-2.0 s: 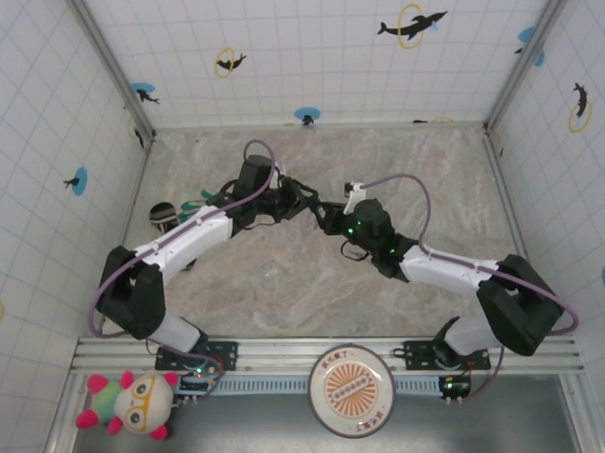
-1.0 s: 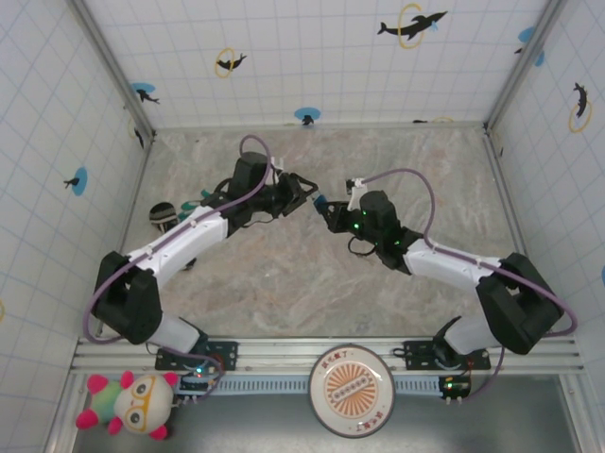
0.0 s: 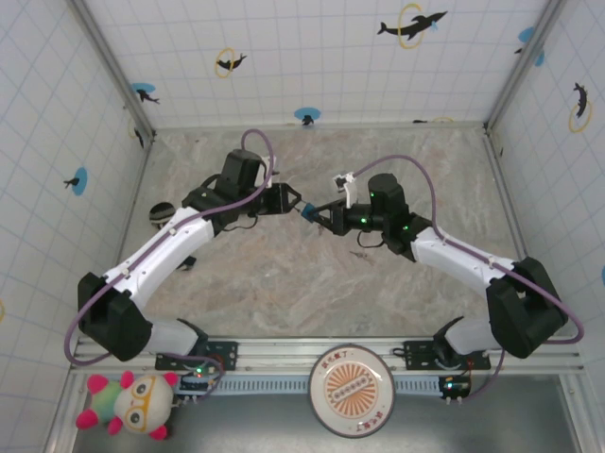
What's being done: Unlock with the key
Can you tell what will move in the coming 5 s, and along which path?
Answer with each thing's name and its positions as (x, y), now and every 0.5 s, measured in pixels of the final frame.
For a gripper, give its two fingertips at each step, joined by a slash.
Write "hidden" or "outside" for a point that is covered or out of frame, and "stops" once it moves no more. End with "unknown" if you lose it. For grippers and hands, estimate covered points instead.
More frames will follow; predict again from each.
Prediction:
blue padlock with keys: (307, 211) (312, 209) (317, 205) (310, 212) (288, 223) (278, 220) (279, 221) (282, 221) (286, 220) hidden hidden
robot's left gripper: (288, 199)/(300, 198) (292, 203)/(296, 203) (288, 204)/(294, 204) (271, 200)/(283, 198) (273, 200)/(285, 197) (275, 201)/(286, 198) (276, 202)/(288, 198) (277, 203)/(288, 199) (277, 203)/(289, 199) (276, 205)/(291, 198) (280, 211)/(297, 204)
robot's right gripper: (309, 215)/(311, 213) (312, 216)/(314, 214) (321, 206)/(324, 204) (314, 209)/(317, 209) (282, 220)/(285, 220) (272, 220)/(275, 221) (278, 220)/(281, 221) (284, 221)/(286, 222) (285, 219)/(288, 220) (299, 215)/(306, 218) (330, 204)/(344, 206)

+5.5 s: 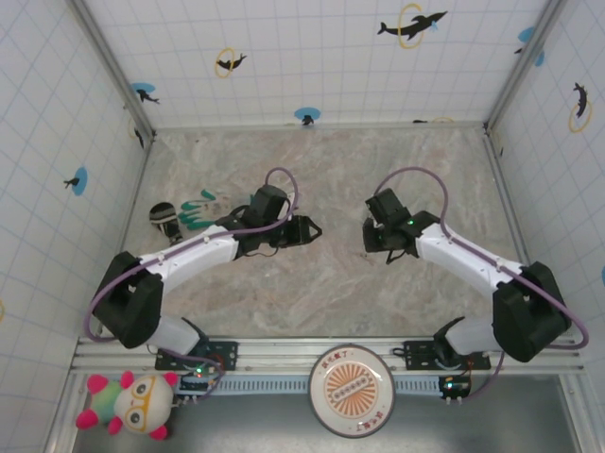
silver keys on a ring: (359, 254) (361, 255) (363, 257) (366, 260) (366, 260) hidden (353, 216) (344, 215) (334, 215) (328, 212) (328, 208)
robot's left gripper: (306, 236)/(320, 233) (307, 236)/(322, 234) (307, 236)/(322, 233) (307, 236)/(321, 233) (307, 236)/(321, 233) (305, 230)/(320, 227) (305, 197)/(316, 196) (323, 204)/(334, 204) (330, 201)/(334, 202) (331, 201)/(331, 201) (330, 191)/(330, 191)
robot's right gripper: (368, 239)/(379, 238) (361, 251)/(372, 249) (358, 253)/(367, 251) (358, 255)/(365, 254) (357, 255)/(359, 255) (357, 241)/(357, 241) (356, 209)/(356, 209) (343, 207)/(343, 207) (331, 212)/(331, 212) (330, 215)/(333, 214) (342, 201)/(349, 199)

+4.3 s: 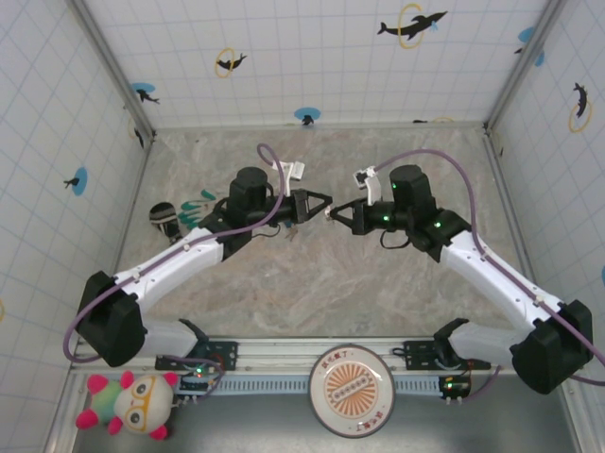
silver keys on a ring: (328, 214) (328, 210) (327, 205) (327, 202) hidden hidden hidden hidden hidden (327, 198) (329, 196)
robot's left gripper: (331, 201)/(331, 201) (330, 196)/(330, 196) (331, 185)/(331, 185) (330, 186)/(330, 186) (324, 186)/(330, 184) (317, 186)/(326, 183) (325, 193)/(333, 190) (335, 192)/(337, 191) (334, 191)/(334, 191) (328, 186)/(328, 185) (332, 177)/(332, 177)
robot's right gripper: (331, 215)/(331, 214) (340, 208)/(347, 206) (336, 193)/(341, 192) (328, 196)/(329, 196) (328, 200)/(329, 200) (339, 206)/(339, 206) (338, 205)/(338, 205) (334, 204)/(335, 204) (337, 203)/(347, 199) (366, 191)/(374, 192) (343, 183)/(347, 184)

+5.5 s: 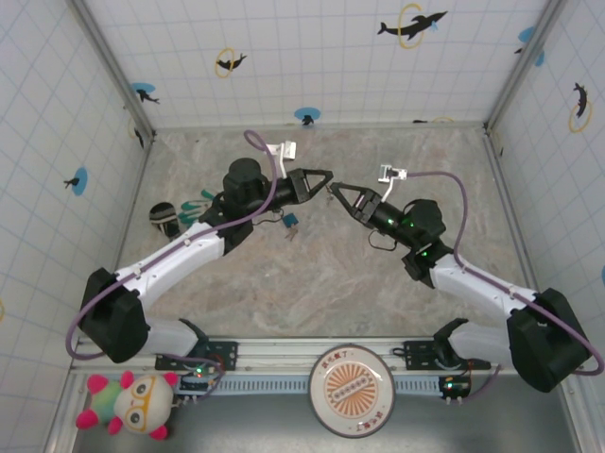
silver keys on a ring: (330, 192) (332, 194) (325, 191) (327, 192) (329, 192) (331, 191) (334, 191) (346, 192) (357, 193) (396, 210) (419, 228)
robot's left gripper: (332, 176)/(332, 176) (332, 176)/(332, 176) (330, 175)/(330, 175) (329, 174)/(329, 174) (330, 179)/(332, 178) (332, 180)/(332, 180) (332, 179)/(332, 179) (332, 179)/(332, 179) (323, 183)/(333, 179) (341, 195)/(354, 190) (362, 201)/(376, 199)
robot's right gripper: (333, 185)/(335, 186) (333, 185)/(334, 185) (329, 189)/(330, 189) (329, 189)/(329, 189) (338, 186)/(338, 186) (338, 186)/(340, 187) (338, 186)/(339, 186) (338, 186)/(338, 186) (346, 188)/(347, 188) (403, 206)/(404, 206) (423, 230)/(423, 230)

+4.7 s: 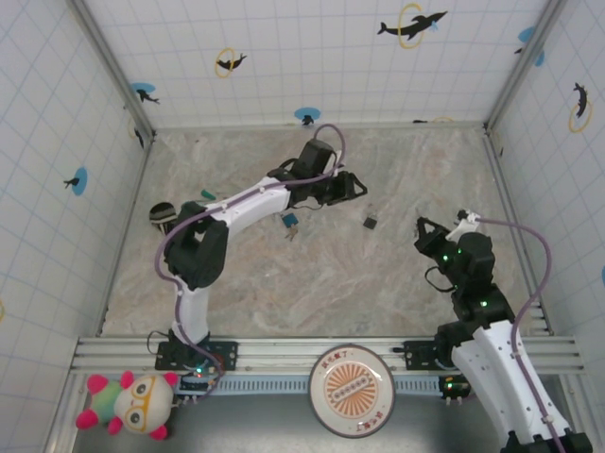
silver keys on a ring: (417, 223) (421, 231) (419, 234) (417, 237) (413, 241) (405, 242) (402, 241) (402, 241) (392, 243) (374, 240) (357, 230)
robot's left gripper: (353, 197)/(366, 193) (366, 208)/(381, 209) (361, 219)/(377, 222) (364, 222)/(377, 226) (353, 230)/(361, 233) (327, 248)/(337, 253) (327, 251)/(338, 256) (327, 252)/(337, 256) (327, 250)/(336, 253) (318, 222)/(327, 221) (317, 209)/(326, 205)
robot's right gripper: (419, 220)/(419, 220) (423, 231)/(423, 231) (420, 235)/(421, 235) (418, 239)/(419, 239) (415, 238)/(415, 238) (404, 240)/(405, 241) (403, 240)/(404, 240) (404, 239)/(404, 239) (395, 242)/(395, 242) (370, 239)/(370, 239) (352, 231)/(353, 232)

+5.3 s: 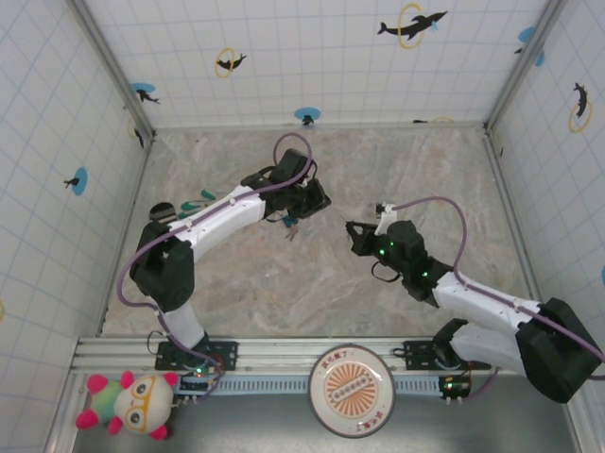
silver keys on a ring: (346, 225) (343, 221) (345, 220) (336, 226) (327, 231) (327, 230) (328, 227) (327, 225) stops
robot's right gripper: (348, 225)/(348, 225) (346, 218)/(347, 218) (348, 217)/(348, 217) (334, 229)/(334, 229) (330, 229)/(330, 229) (330, 227)/(330, 227) (330, 224)/(331, 224) (331, 223)/(331, 224) (330, 222)/(331, 222) stops

